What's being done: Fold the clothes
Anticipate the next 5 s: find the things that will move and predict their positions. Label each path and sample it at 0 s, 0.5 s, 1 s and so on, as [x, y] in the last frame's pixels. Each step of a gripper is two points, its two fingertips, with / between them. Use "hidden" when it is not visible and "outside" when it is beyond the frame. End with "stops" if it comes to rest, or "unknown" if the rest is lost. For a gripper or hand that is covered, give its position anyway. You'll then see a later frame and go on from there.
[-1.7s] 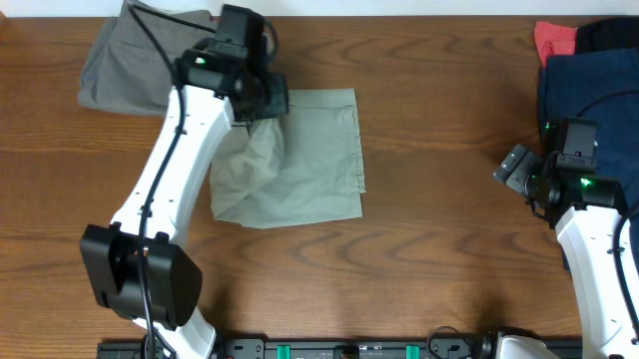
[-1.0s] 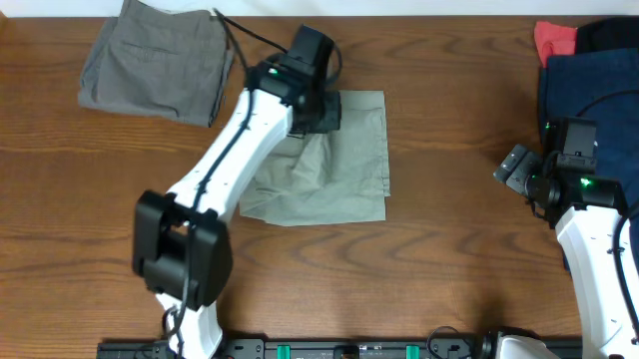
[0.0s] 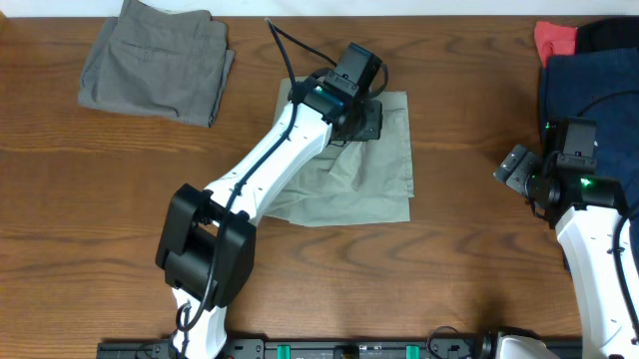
khaki shorts: [341, 155] [344, 155] [346, 156] [350, 160] [354, 164] stops
robot's left gripper: [367, 125]/[369, 126] [374, 133]/[388, 135] [359, 151]/[373, 152] [390, 195]/[403, 197] [402, 170]/[417, 173] [404, 188]/[418, 191] [415, 214]/[428, 218] [400, 140]/[414, 144] [406, 118]/[421, 122] [399, 129]/[421, 136] [308, 114]/[359, 129]

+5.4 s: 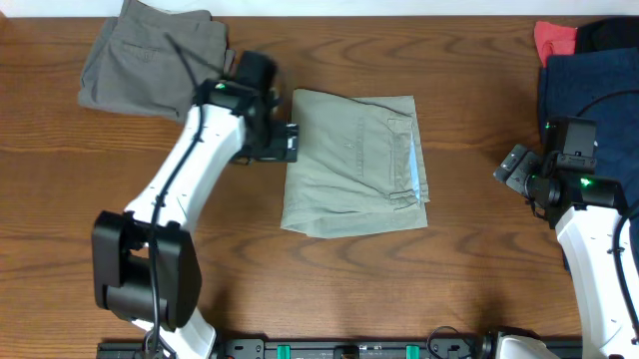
khaki shorts: [354, 164] [354, 164] [356, 164] [330, 125] [289, 94] [238, 67] [200, 49] [185, 53] [175, 57] stops
folded dark grey shorts: [157, 66] [157, 66] [157, 66] [157, 66] [157, 66] [157, 66] [157, 66] [152, 69] [144, 73] stops
robot's left gripper: [244, 153]/[289, 154] [270, 174]/[303, 167] [300, 173]/[324, 170] [293, 139]/[294, 139] [230, 59]/[231, 59] [173, 22]/[174, 22] [165, 31]/[166, 31] [136, 47]/[138, 47] [81, 57]/[112, 56] [110, 57]/[116, 56] [110, 90]/[122, 86]

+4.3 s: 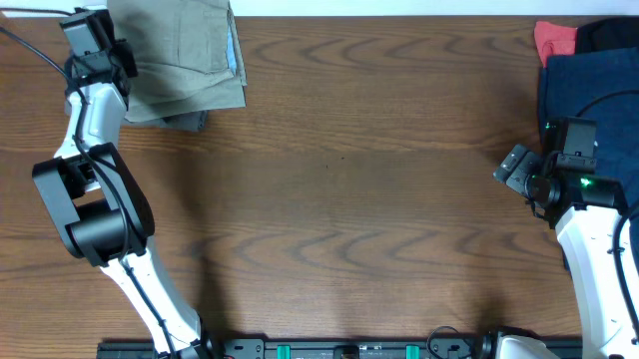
robot's left gripper: [93, 54]/[114, 51] [116, 65]/[123, 63] [95, 97]/[108, 92] [95, 14]/[127, 2] [152, 43]/[178, 34] [178, 92]/[202, 84] [168, 100]/[197, 90] [199, 184]/[250, 171] [205, 201]/[258, 188] [225, 183]/[276, 184] [200, 208]/[254, 228]

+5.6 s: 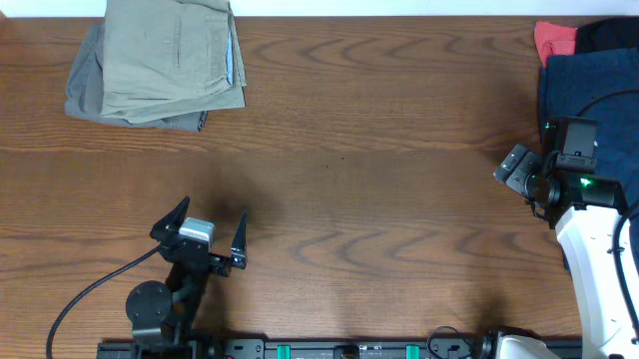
robot's left gripper: [191, 197]/[244, 212] [173, 202]/[225, 202] [162, 206]/[212, 199] stops
robot's right gripper: [511, 166]/[558, 195] [511, 166]/[558, 195] [511, 166]/[558, 195] [511, 166]/[558, 195] [513, 164]/[560, 194] [520, 172]/[565, 202] [476, 192]/[517, 202] [463, 201]/[516, 197] stops

